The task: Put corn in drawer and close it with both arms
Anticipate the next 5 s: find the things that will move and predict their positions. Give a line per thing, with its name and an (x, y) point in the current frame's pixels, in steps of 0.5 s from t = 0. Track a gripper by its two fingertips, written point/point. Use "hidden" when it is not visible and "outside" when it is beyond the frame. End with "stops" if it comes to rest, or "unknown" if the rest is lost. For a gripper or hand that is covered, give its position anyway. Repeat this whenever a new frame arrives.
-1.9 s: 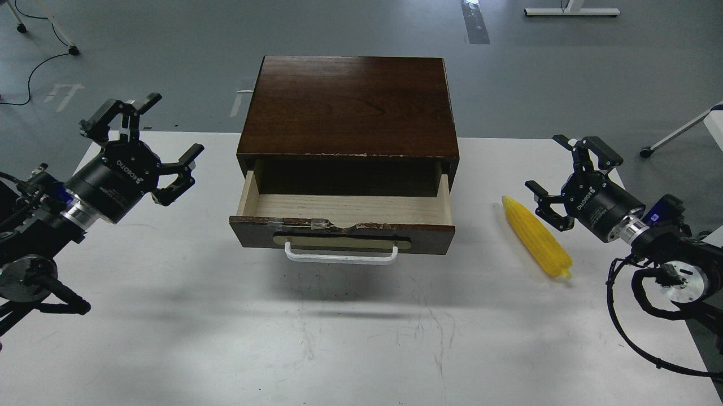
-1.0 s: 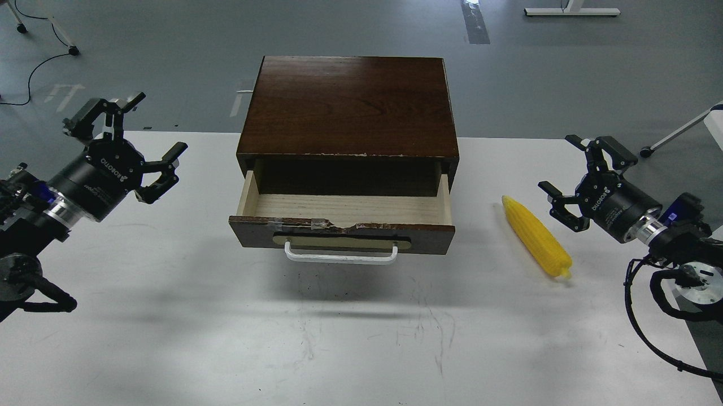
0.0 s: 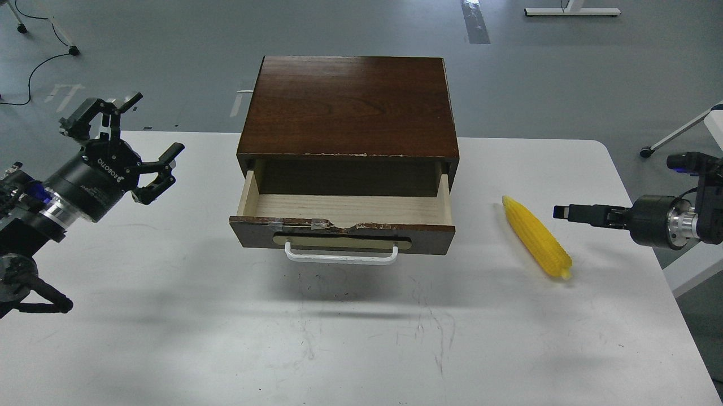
yellow corn cob: (537, 237) (537, 237) (535, 230) (532, 222) (528, 140) (408, 68) (326, 148) (333, 188) (346, 204) (352, 212) (352, 212)
robot's right gripper: (558, 214)/(591, 219) (532, 233)/(565, 230) (520, 243)/(550, 239) (526, 249)/(534, 248) (524, 150)/(531, 148) (408, 84)/(415, 76) (334, 173)/(338, 162) (346, 207)/(352, 172) (328, 198)/(343, 150) (390, 34)/(424, 43) (534, 85)/(524, 126)

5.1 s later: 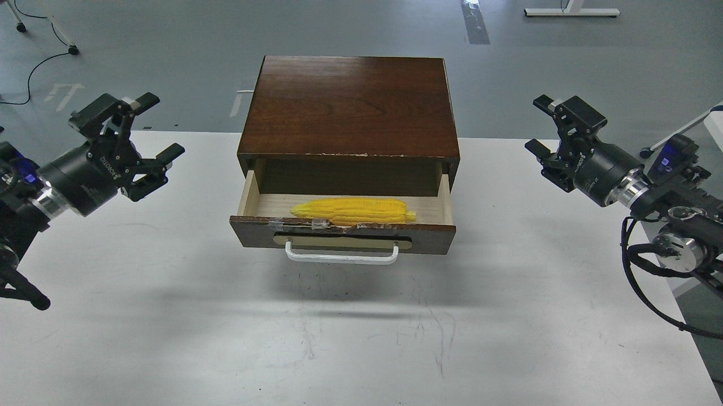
yellow corn cob: (352, 212) (352, 212) (352, 212) (352, 212) (352, 212) (352, 212) (352, 212) (352, 212) (352, 212) (352, 201) (352, 193)
wooden drawer with white handle: (343, 211) (343, 211) (343, 211) (343, 211) (343, 211) (343, 211) (343, 211) (343, 211) (343, 211) (343, 199) (345, 192)
robot's left gripper: (146, 91)/(175, 138) (332, 142)/(321, 151) (400, 269)/(400, 269) (367, 319)/(367, 319) (351, 285)/(351, 285) (337, 276)/(337, 276) (332, 271)/(332, 271) (331, 268)/(331, 268) (326, 263)/(326, 263) (325, 250)/(325, 250) (326, 241)/(326, 241)
robot's right gripper: (539, 100)/(529, 140) (548, 117)/(539, 156) (548, 127)/(540, 165) (547, 135)/(539, 173) (544, 141)/(536, 179) (543, 143)/(535, 181) (542, 148)/(535, 185) (542, 151)/(535, 189) stops

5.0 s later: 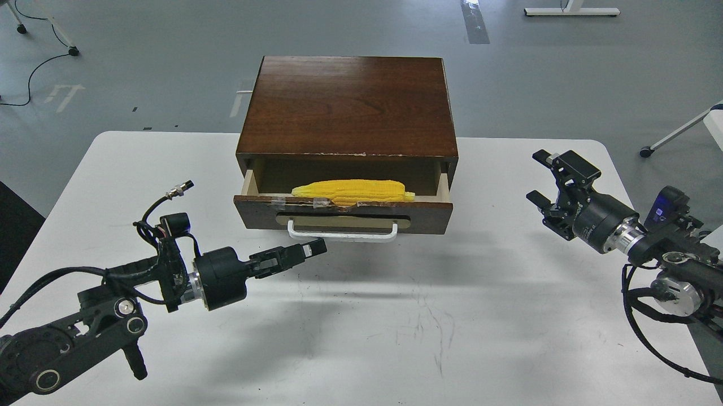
yellow corn cob: (352, 193) (353, 187) (354, 182) (352, 175) hidden hidden hidden hidden hidden hidden hidden
wooden drawer with white handle: (345, 192) (345, 185) (346, 178) (346, 170) (347, 165) (347, 161) stops
robot's left gripper: (326, 241)/(326, 241) (324, 232)/(324, 232) (323, 225)/(323, 225) (316, 214)/(316, 214) (316, 208)/(316, 208) (315, 204)/(315, 204) (315, 203)/(315, 203) (311, 202)/(311, 202) (309, 198)/(309, 198) (306, 215)/(299, 220) (230, 119)/(246, 160)

